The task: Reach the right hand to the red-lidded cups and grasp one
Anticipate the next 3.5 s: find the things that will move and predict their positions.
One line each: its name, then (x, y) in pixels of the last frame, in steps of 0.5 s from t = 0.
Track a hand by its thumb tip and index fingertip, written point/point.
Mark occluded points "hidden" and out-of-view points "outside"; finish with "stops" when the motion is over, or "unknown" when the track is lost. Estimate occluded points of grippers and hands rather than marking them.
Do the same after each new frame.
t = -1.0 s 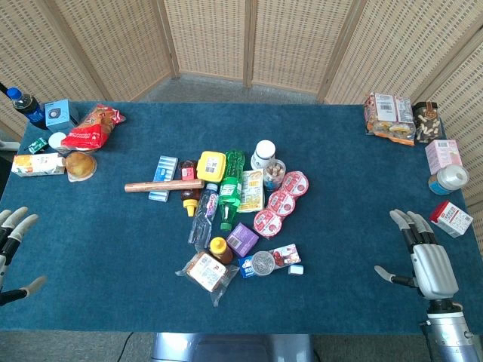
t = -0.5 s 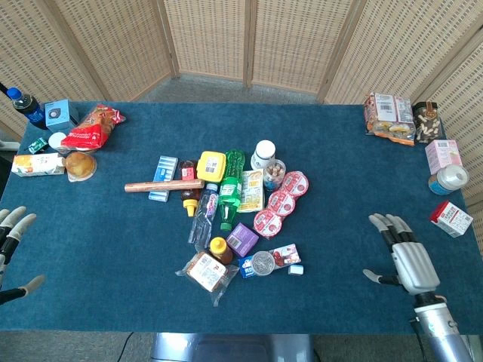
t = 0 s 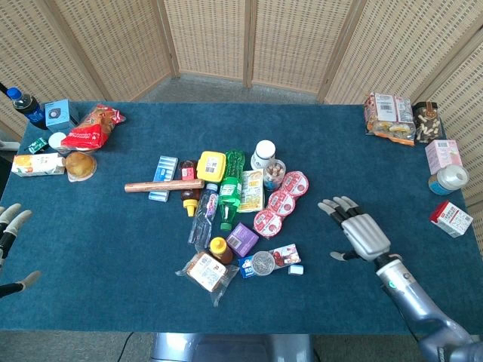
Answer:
three-pack of red-lidded cups: (281, 204) (281, 204) (281, 204) (282, 205) (289, 209) (304, 216) (306, 214) (299, 207)
left robot hand: (39, 273)/(31, 212) (35, 268)/(23, 208) (32, 266)/(20, 207) (32, 266)/(20, 207) (33, 266)/(21, 207) (35, 267)/(24, 208) stops
right robot hand: (331, 254)/(318, 204) (307, 244)/(286, 200) (293, 240)/(269, 200) (286, 239)/(260, 202) (290, 239)/(269, 207) (300, 237)/(285, 210) (299, 233)/(285, 207) (291, 228)/(277, 201)

